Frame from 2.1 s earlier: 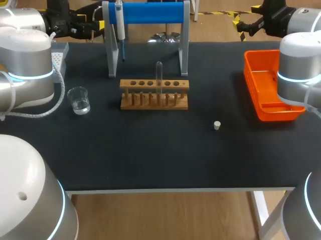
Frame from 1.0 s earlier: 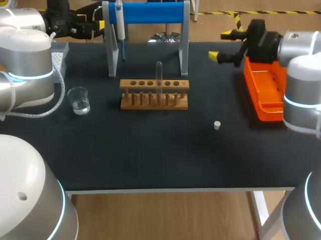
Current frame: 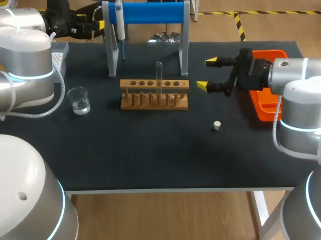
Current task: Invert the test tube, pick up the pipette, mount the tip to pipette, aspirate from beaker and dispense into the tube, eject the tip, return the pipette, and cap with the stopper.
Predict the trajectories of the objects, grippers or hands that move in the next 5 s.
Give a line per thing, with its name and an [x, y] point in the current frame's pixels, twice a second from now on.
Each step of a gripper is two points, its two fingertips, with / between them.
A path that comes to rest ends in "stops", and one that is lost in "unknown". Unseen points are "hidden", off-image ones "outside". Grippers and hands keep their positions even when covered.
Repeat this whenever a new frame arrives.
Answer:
robot's left gripper: [87, 17]/[103, 22] [107, 45]/[123, 57] [121, 74]/[137, 88] stops
robot's right gripper: [196, 83]/[203, 64] [196, 83]/[203, 64] [196, 83]/[204, 64] [196, 83]/[204, 64] [183, 78]/[186, 58] [168, 72]/[168, 55] [163, 75]/[161, 59] [157, 77]/[155, 66] [153, 77]/[152, 68] [152, 74]/[151, 70] [152, 72]/[151, 68]

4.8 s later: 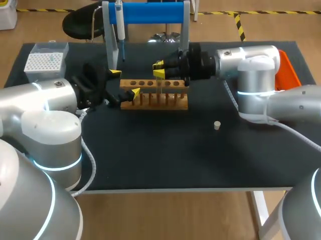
clear glass test tube: [159, 83] [159, 80] [159, 77] [159, 74] [159, 71] [163, 71] [168, 73] [171, 73] [171, 73] [176, 76] [178, 76]
robot's right gripper: [152, 73]/[151, 69] [151, 70]/[151, 66] [151, 67]/[151, 64] [151, 64]/[151, 60] [151, 59]/[151, 56] [154, 57]/[154, 53] [162, 60]/[162, 56] [163, 56]/[163, 53] [164, 52]/[164, 51] [167, 53]/[168, 56] [169, 55]/[169, 60]

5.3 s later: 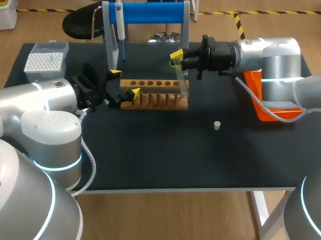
robot's left gripper: [122, 74]/[138, 89] [122, 74]/[138, 89] [122, 74]/[138, 89] [126, 67]/[142, 88] [131, 63]/[143, 89] [139, 65]/[142, 93] [150, 78]/[153, 101] [163, 83]/[163, 103] [176, 81]/[176, 101] [188, 77]/[187, 97] [192, 80]/[190, 96]

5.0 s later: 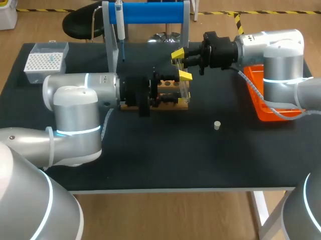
clear glass test tube: [182, 77] [182, 77] [182, 77] [181, 76] [181, 75] [181, 75] [181, 75] [179, 69] [175, 58] [172, 53] [170, 48]
robot's left gripper: [192, 80]/[190, 96] [192, 80]/[191, 93] [192, 81]/[191, 90] [191, 83]/[190, 89] [191, 83]/[190, 88] [191, 83]/[190, 87] [191, 83]/[190, 87] [190, 83]/[190, 87] [181, 55]/[181, 62] [179, 50]/[179, 57] [179, 38]/[179, 44]
robot's right gripper: [170, 57]/[170, 62] [170, 57]/[170, 62] [170, 57]/[170, 62] [170, 57]/[170, 62] [170, 53]/[170, 65] [175, 50]/[175, 66] [206, 60]/[206, 65] [209, 78]/[212, 69] stops

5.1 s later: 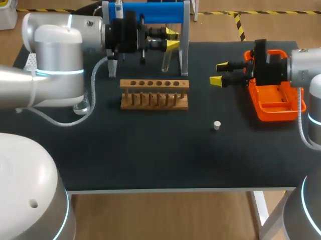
clear glass test tube: [169, 47] [165, 50] [162, 50] stops
robot's left gripper: [179, 36]/[179, 41] [172, 37]/[173, 42] [169, 37]/[169, 41] stops
robot's right gripper: [208, 80]/[214, 69] [208, 80]/[214, 69] [208, 80]/[214, 69] [207, 83]/[213, 70] [190, 94]/[199, 78] [178, 103]/[189, 87] [172, 103]/[183, 88] [170, 103]/[181, 88] [169, 102]/[180, 86] stops

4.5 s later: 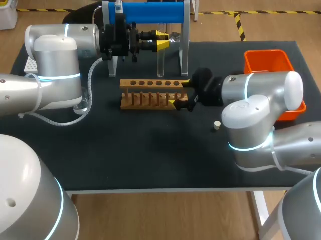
clear glass test tube: [161, 50] [161, 50] [160, 52] [160, 53] [160, 56] [160, 58] [159, 60] [159, 62] [158, 64] [158, 65] [158, 66]
robot's left gripper: [168, 37]/[169, 41] [168, 37]/[169, 41] [166, 39]/[167, 43] [167, 40]/[168, 44] [166, 43]/[166, 46] [166, 44]/[167, 48] [165, 47]/[166, 51] [165, 48]/[165, 52] [165, 51]/[166, 55] [165, 53]/[165, 56] [164, 55]/[165, 59]

